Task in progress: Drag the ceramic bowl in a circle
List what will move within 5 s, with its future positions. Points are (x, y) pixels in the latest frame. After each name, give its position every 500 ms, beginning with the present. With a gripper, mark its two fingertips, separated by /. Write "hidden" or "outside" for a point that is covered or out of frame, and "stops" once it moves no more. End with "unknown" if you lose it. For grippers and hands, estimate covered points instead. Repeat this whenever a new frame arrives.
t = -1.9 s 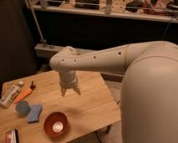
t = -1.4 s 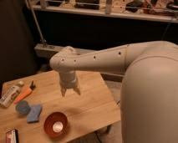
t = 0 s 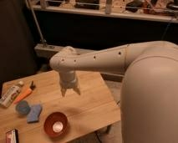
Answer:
red-brown ceramic bowl: (56, 124) (56, 124) (56, 124) (56, 124) (56, 124) (53, 124) (49, 123) (45, 122) (44, 114) (44, 104) (49, 96)
blue sponge: (34, 114) (34, 114) (34, 114) (34, 114) (34, 114) (34, 114) (34, 114) (34, 114) (34, 114) (33, 111) (33, 110)
robot's right gripper: (62, 94)/(80, 92) (61, 97)/(78, 94) (59, 109)/(77, 105) (58, 123)/(76, 117) (57, 126)/(74, 119) (58, 125)/(69, 120) (61, 123)/(62, 122) (54, 115)/(55, 114) (53, 108)/(54, 107) (52, 98)/(53, 97) (57, 89)/(58, 89)

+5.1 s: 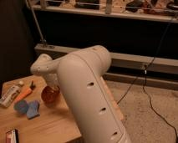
red-brown ceramic bowl: (50, 94) (62, 88) (80, 86) (90, 95) (86, 111) (75, 128) (58, 135) (49, 125) (45, 109) (49, 97) (58, 91)
robot's right gripper: (59, 89)/(60, 88) (69, 81)/(70, 80) (87, 79)/(87, 79) (98, 87)/(98, 87) (94, 101)/(95, 100) (82, 118)/(83, 117) (66, 124)/(67, 123) (56, 115)/(57, 114) (51, 101)/(52, 100) (55, 89)/(56, 88) (66, 82)/(67, 82)

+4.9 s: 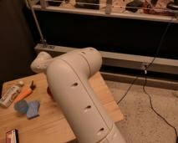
red-brown ceramic bowl: (56, 91) (70, 90) (80, 93) (83, 104) (82, 114) (67, 124) (51, 124) (44, 114) (49, 103) (62, 93) (72, 95)
robot's right gripper: (64, 83)/(64, 83) (80, 80)/(81, 80) (91, 84)/(92, 84) (96, 94)/(96, 93) (88, 105)/(89, 104) (74, 114)/(75, 113) (56, 115)/(57, 114) (50, 103)/(50, 102) (54, 93)/(55, 92) (69, 84)/(70, 84) (87, 84)/(88, 83)

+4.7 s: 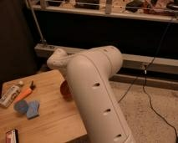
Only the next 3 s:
red-brown ceramic bowl: (69, 89) (74, 98) (79, 108) (80, 117) (68, 125) (56, 122) (49, 115)
robot's right gripper: (77, 83)/(77, 82) (92, 86)/(93, 85) (93, 95)/(94, 94) (87, 108)/(88, 107) (74, 115)/(75, 114) (63, 112)/(63, 111) (55, 102)/(56, 102)

